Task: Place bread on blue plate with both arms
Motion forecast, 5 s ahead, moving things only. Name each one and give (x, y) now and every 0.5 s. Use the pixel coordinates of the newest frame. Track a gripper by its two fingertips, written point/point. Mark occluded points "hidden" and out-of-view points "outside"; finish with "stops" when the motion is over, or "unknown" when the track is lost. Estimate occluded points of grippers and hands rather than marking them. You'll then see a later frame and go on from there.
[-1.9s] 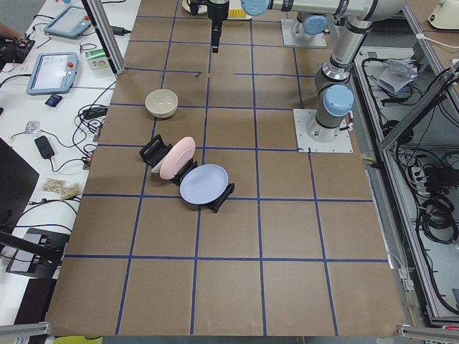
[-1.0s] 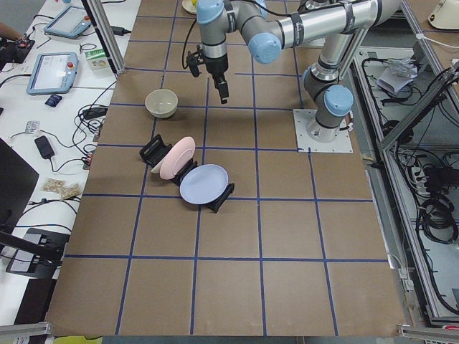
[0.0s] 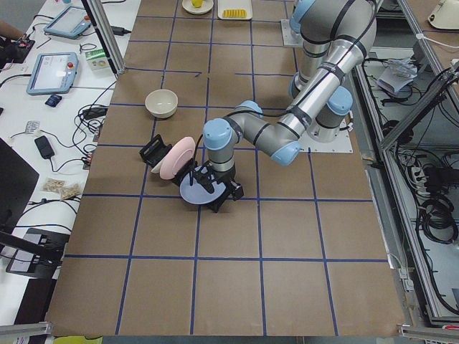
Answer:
blue plate: (204, 184) (204, 184) (205, 184) (206, 185) (206, 185) (206, 184) (206, 183) (206, 182) (211, 178) (218, 169) (224, 138)
left gripper: (238, 199)/(234, 196) (234, 200)/(228, 196) (231, 200)/(223, 196) (231, 197)/(224, 192) (230, 189)/(223, 185) (229, 188)/(222, 185) (227, 191)/(222, 188) (226, 194)/(221, 191) (229, 192)/(225, 189) (235, 184)/(232, 182) (238, 156)/(235, 154)

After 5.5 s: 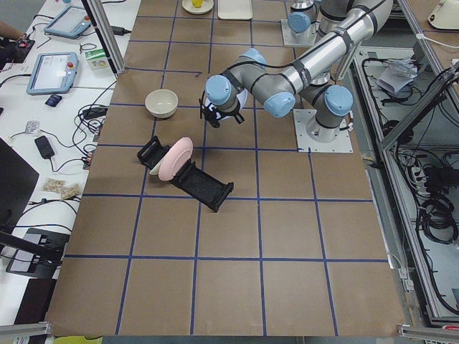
blue plate: (229, 101) (222, 82) (221, 78) (219, 75) stops
yellow ridged bread: hidden hidden hidden hidden (222, 4) hidden (226, 49) (223, 63) (222, 70) stops
left gripper: (240, 122)/(238, 120) (229, 100)/(227, 98) (224, 92)/(223, 89) (219, 85)/(219, 81) (210, 80)/(211, 75) (209, 67)/(210, 63) (214, 54)/(214, 52) stops
right gripper: outside outside outside outside (218, 4)/(218, 1) outside (221, 50)/(221, 45) (219, 63)/(219, 58) (217, 71)/(217, 66) (217, 74)/(217, 67) outside

